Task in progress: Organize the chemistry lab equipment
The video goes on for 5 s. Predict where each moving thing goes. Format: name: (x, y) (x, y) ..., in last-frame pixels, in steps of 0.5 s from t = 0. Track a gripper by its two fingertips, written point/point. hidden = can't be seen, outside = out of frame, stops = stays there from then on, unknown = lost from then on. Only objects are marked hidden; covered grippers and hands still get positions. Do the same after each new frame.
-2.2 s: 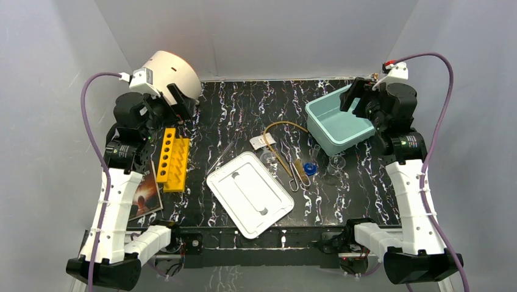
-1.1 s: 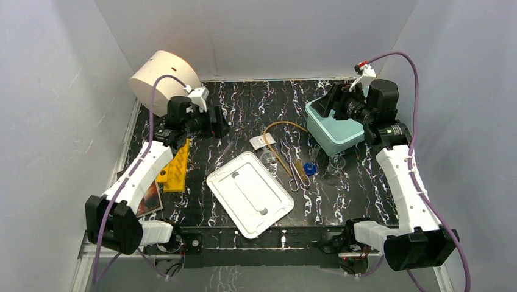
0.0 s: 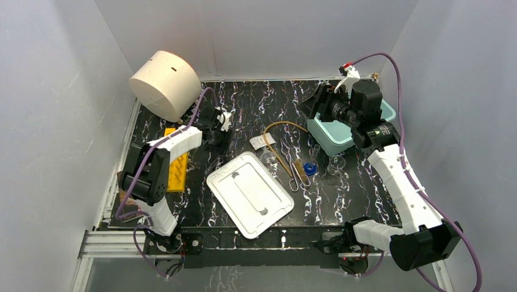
clear glass test tube: (221, 157) (221, 157) (221, 157) (220, 156) (222, 148) (239, 139) stops
robot's left gripper: (219, 153)/(228, 155) (219, 152)/(226, 154) (220, 151)/(224, 153) (221, 148)/(224, 149) (227, 138)/(231, 139) (240, 133)/(244, 133) (243, 130)/(246, 128) (244, 130)/(247, 128) (244, 129)/(246, 127) (239, 130)/(247, 123) (233, 123)/(238, 118)
robot's right gripper: (298, 105)/(312, 106) (298, 108)/(312, 109) (299, 108)/(313, 109) (299, 111)/(312, 112) (294, 111)/(307, 112) (261, 135)/(274, 135) (240, 145)/(254, 147) (239, 143)/(247, 145) (240, 142)/(244, 143) (240, 146)/(243, 145) (240, 147)/(243, 145)

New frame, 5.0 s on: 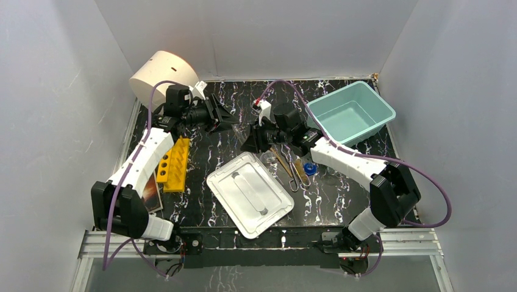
clear glass test tube: (241, 136) (241, 137) (240, 138) (238, 138) (216, 138) (188, 132) (172, 126) (162, 123) (162, 123) (161, 124) (161, 127)
robot's left gripper: (233, 126)/(238, 121) (234, 127)/(237, 124) (235, 130)/(238, 126) (232, 129)/(235, 127) (210, 128)/(213, 126) (178, 120)/(183, 119) (155, 108)/(160, 106) (149, 110)/(154, 109) (154, 112)/(158, 111) (155, 122)/(159, 121) (157, 126)/(161, 124)
robot's right gripper: (241, 148)/(244, 146) (241, 149)/(244, 146) (242, 151)/(244, 148) (240, 151)/(245, 145) (242, 145)/(253, 138) (246, 142)/(257, 134) (248, 144)/(259, 136) stops

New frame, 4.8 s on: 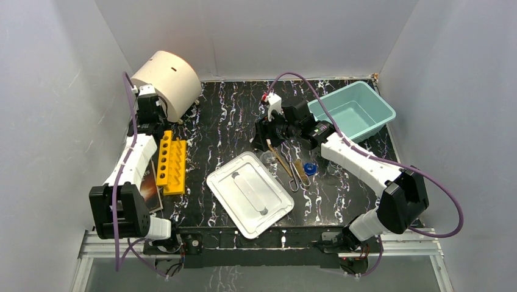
robot's left gripper: (156, 124)/(160, 122) (157, 126)/(161, 125) (155, 129)/(164, 126) (140, 119)/(162, 109) (150, 111)/(174, 101) (216, 124)/(234, 121) (220, 147)/(237, 141) stops
robot's right gripper: (251, 144)/(262, 137) (252, 144)/(263, 136) (254, 145)/(265, 137) (255, 144)/(269, 136) (260, 145)/(276, 138) (267, 149)/(284, 145) (271, 152)/(284, 149) (258, 135)/(268, 134) (260, 133)/(269, 133) (266, 129)/(271, 129) (266, 131)/(267, 131)

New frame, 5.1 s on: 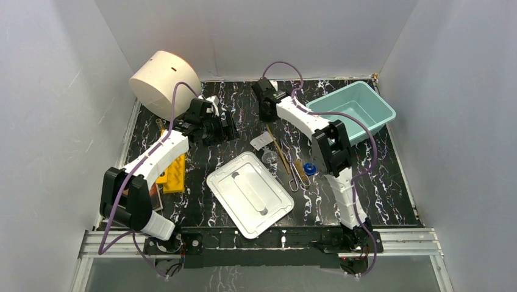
amber rubber tubing: (281, 136) (287, 95) (311, 105) (335, 116) (344, 121) (330, 121) (325, 120) (324, 118) (323, 114) stops
teal plastic bin: (349, 116) (349, 116) (349, 116) (349, 116) (349, 116) (344, 115) (338, 114) stops
robot's left gripper: (222, 142)/(240, 137) (222, 139)/(241, 135) (226, 136)/(244, 131) (227, 136)/(245, 131) (227, 137)/(245, 133) (225, 138)/(243, 134) (224, 138)/(243, 134) (224, 138)/(242, 134) (224, 138)/(242, 134) (225, 135)/(243, 131) (230, 135)/(247, 131)
robot's right gripper: (267, 122)/(267, 122) (276, 79)/(276, 79) (336, 46)/(336, 46) (339, 99)/(339, 99) (333, 114)/(333, 114) (313, 108)/(313, 108) (306, 107)/(306, 107) (308, 105)/(310, 105) (310, 101)/(319, 103) (318, 94)/(332, 97) (309, 141)/(327, 142)

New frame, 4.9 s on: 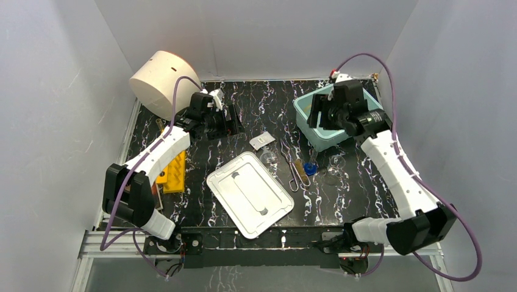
graduated cylinder with blue base: (313, 160) (313, 160) (313, 160) (313, 160) (313, 160) (312, 152) (300, 140) (279, 146) (274, 149) (274, 146) (274, 143)
robot's left gripper: (228, 135)/(245, 131) (232, 136)/(250, 131) (233, 136)/(251, 131) (233, 136)/(251, 131) (234, 136)/(251, 131) (234, 136)/(251, 131) (244, 132)/(259, 132) (273, 142)/(279, 150) (272, 157)/(274, 161) (271, 157)/(273, 159) (276, 149)/(277, 151)
robot's right gripper: (309, 121)/(327, 122) (308, 155)/(323, 156) (310, 148)/(319, 147) (310, 146)/(319, 145) (312, 148)/(319, 148) (314, 146)/(319, 145) (298, 128)/(303, 127) (282, 132)/(286, 132) (279, 135)/(283, 135) (273, 138)/(284, 141) (270, 131)/(278, 134)

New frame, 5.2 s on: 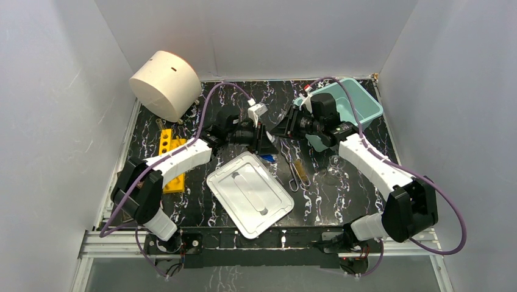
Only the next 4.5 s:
amber rubber tubing: (322, 112) (322, 112) (322, 112) (318, 109) (313, 106) stops
graduated cylinder with blue base: (274, 142) (287, 127) (319, 110) (320, 104) (313, 101) (311, 104) (315, 114) (315, 114) (317, 114) (320, 114)
teal plastic bin: (337, 114) (337, 114) (337, 114) (331, 111) (325, 108) (321, 106) stops
robot's left gripper: (276, 150)/(278, 151) (270, 135)/(281, 140) (261, 130)/(274, 136) (255, 136)/(270, 141) (248, 135)/(264, 141) stops
robot's right gripper: (271, 132)/(275, 133) (282, 119)/(286, 121) (328, 91)/(333, 92) (324, 116)/(328, 118) (308, 104)/(312, 106) (305, 99)/(308, 101) (320, 105)/(323, 107) (319, 106)/(322, 108) (318, 102)/(325, 107) (319, 90)/(330, 95)

